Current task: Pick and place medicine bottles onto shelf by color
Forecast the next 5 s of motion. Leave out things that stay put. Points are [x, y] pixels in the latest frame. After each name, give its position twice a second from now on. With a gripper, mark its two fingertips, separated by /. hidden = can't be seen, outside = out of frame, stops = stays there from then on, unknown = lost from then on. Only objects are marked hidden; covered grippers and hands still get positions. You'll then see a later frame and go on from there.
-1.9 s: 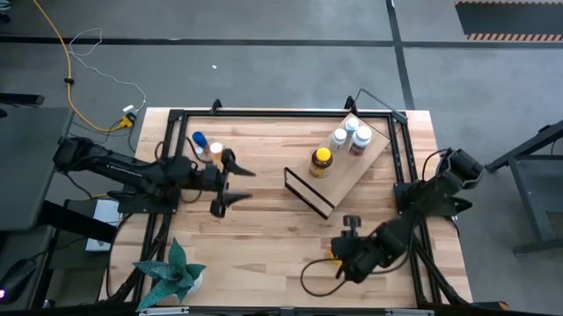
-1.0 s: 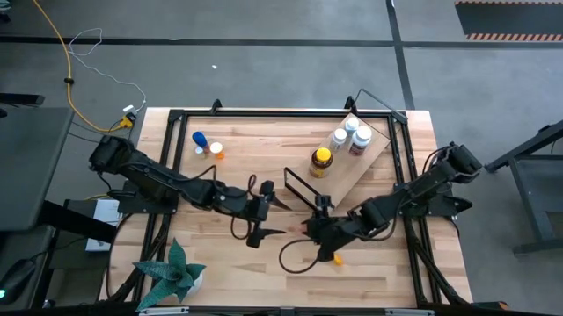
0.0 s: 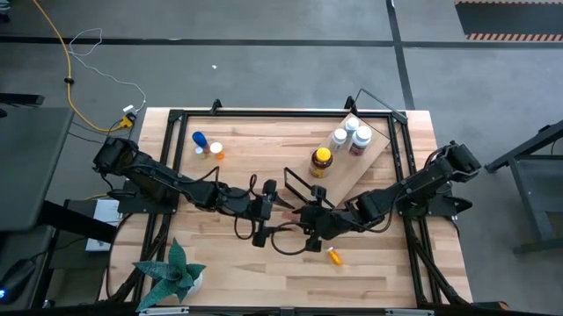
pink medicine bottle with white cap: [291, 217] [290, 217] [290, 217] [290, 217] [290, 217] [284, 207] [270, 190] [258, 186] [261, 184] [264, 183] [268, 183]
robot's left gripper: [295, 210]/[292, 229] [294, 212]/[293, 223] [294, 213]/[293, 221] [294, 214]/[293, 221] [294, 214]/[293, 221] [290, 203]/[290, 210] [272, 185]/[273, 191] [257, 180]/[256, 186] [261, 179]/[260, 185] [263, 177]/[263, 183] [273, 181]/[274, 187]
robot's right gripper: [292, 221]/[293, 214] [292, 221]/[293, 214] [292, 221]/[293, 214] [292, 221]/[293, 214] [292, 221]/[293, 211] [296, 220]/[298, 204] [307, 217]/[310, 202] [285, 200]/[287, 183] [277, 189]/[278, 174] stops

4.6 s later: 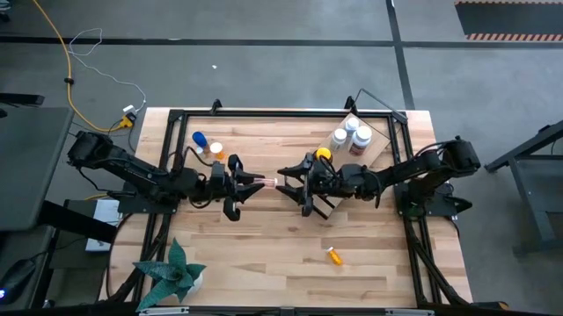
pink medicine bottle with white cap: [265, 183] [269, 183] [272, 183] [277, 190] [281, 204] [285, 201] stops
robot's left gripper: [265, 178]/[265, 184] [273, 181]/[274, 187] [274, 181]/[274, 187] [273, 178]/[274, 186] [273, 176]/[274, 189] [272, 176]/[274, 189] [269, 178]/[271, 192] [283, 205]/[282, 218] [293, 204]/[289, 214] [290, 201]/[285, 211] [290, 199]/[285, 209]
robot's right gripper: [276, 186]/[277, 172] [276, 187]/[277, 174] [276, 187]/[277, 176] [276, 187]/[277, 176] [276, 187]/[277, 177] [276, 187]/[277, 177] [285, 186]/[287, 175] [291, 185]/[294, 174] stops

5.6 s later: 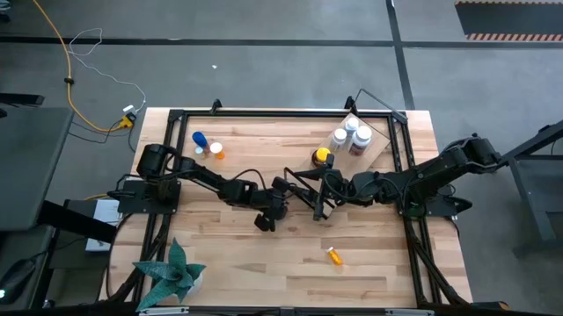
pink medicine bottle with white cap: [286, 201] [285, 202] [280, 202] [268, 203] [273, 197] [273, 192] [267, 184] [268, 183] [276, 184] [281, 184] [281, 184]
robot's left gripper: [287, 205]/[285, 210] [288, 205]/[286, 210] [286, 205]/[283, 210] [271, 199]/[270, 205] [275, 190]/[275, 197] [279, 190]/[279, 197] [269, 176]/[269, 184] [271, 180]/[271, 187] [278, 180]/[278, 187] [283, 184]/[283, 191] [283, 184]/[283, 191]
robot's right gripper: [291, 186]/[294, 175] [291, 186]/[294, 175] [291, 186]/[294, 175] [291, 187]/[294, 175] [289, 195]/[290, 183] [287, 193]/[288, 181] [280, 190]/[281, 178] [276, 183]/[277, 172] stops

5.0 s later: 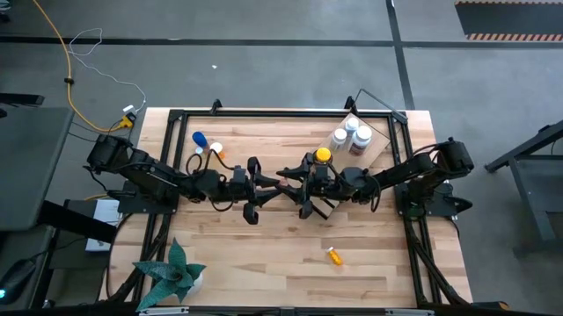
robot's left gripper: [283, 184]/[283, 191] [283, 184]/[283, 191] [284, 184]/[284, 191] [283, 184]/[283, 194] [280, 182]/[280, 196] [271, 180]/[271, 194] [272, 174]/[273, 189] [275, 177]/[276, 192] [276, 176]/[276, 190] [283, 181]/[283, 196] [283, 180]/[283, 195]
robot's right gripper: [275, 184]/[276, 173] [275, 183]/[276, 175] [275, 182]/[276, 177] [275, 183]/[275, 177] [275, 182]/[275, 176] [276, 181]/[277, 175] [284, 176]/[284, 169] [284, 182]/[284, 175] [285, 182]/[285, 175] [279, 184]/[279, 177] [279, 184]/[279, 176]

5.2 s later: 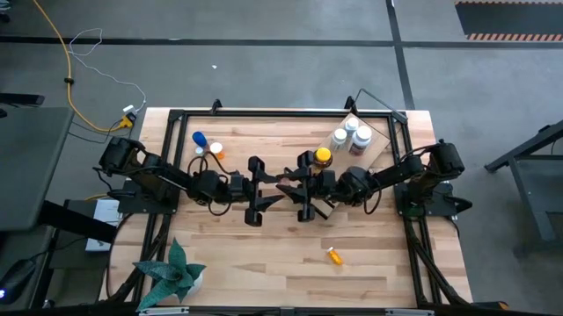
pink medicine bottle with white cap: [281, 183] [281, 184] [281, 184] [284, 183] [288, 180] [277, 199] [269, 207] [263, 207] [259, 205] [264, 206] [266, 207]
robot's left gripper: [285, 181]/[284, 196] [285, 183]/[284, 194] [285, 184]/[285, 193] [286, 183]/[286, 191] [286, 179]/[287, 186] [273, 193]/[272, 200] [263, 208]/[261, 215] [249, 201]/[246, 207] [252, 193]/[249, 199] [257, 198]/[254, 202] [262, 203]/[259, 206]
robot's right gripper: [277, 185]/[277, 178] [275, 186]/[275, 179] [275, 186]/[275, 179] [274, 187]/[274, 173] [291, 183]/[293, 168] [300, 194]/[302, 181] [279, 210]/[280, 197] [276, 216]/[277, 203] [271, 218]/[271, 205] [266, 211]/[268, 198] [264, 214]/[265, 201]

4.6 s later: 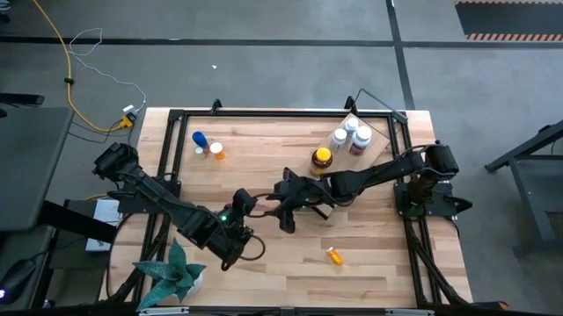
pink medicine bottle with white cap: [265, 206] [266, 208] [268, 209] [268, 210] [271, 208] [284, 202] [309, 190] [338, 175] [352, 165] [342, 162] [301, 180]
robot's left gripper: [257, 199]/[254, 202] [264, 203]/[260, 206] [265, 205]/[262, 208] [265, 206]/[262, 209] [266, 205]/[262, 210] [259, 203]/[256, 210] [246, 192]/[246, 203] [236, 184]/[237, 196] [238, 177]/[239, 189] [249, 180]/[250, 192] [261, 175]/[261, 186]
robot's right gripper: [265, 212]/[267, 199] [263, 214]/[265, 201] [264, 213]/[264, 205] [264, 213]/[265, 208] [266, 212]/[266, 207] [281, 206]/[281, 201] [312, 200]/[313, 195] [339, 179]/[341, 174] [350, 166]/[353, 163] [338, 164]/[341, 161] [297, 184]/[298, 178]

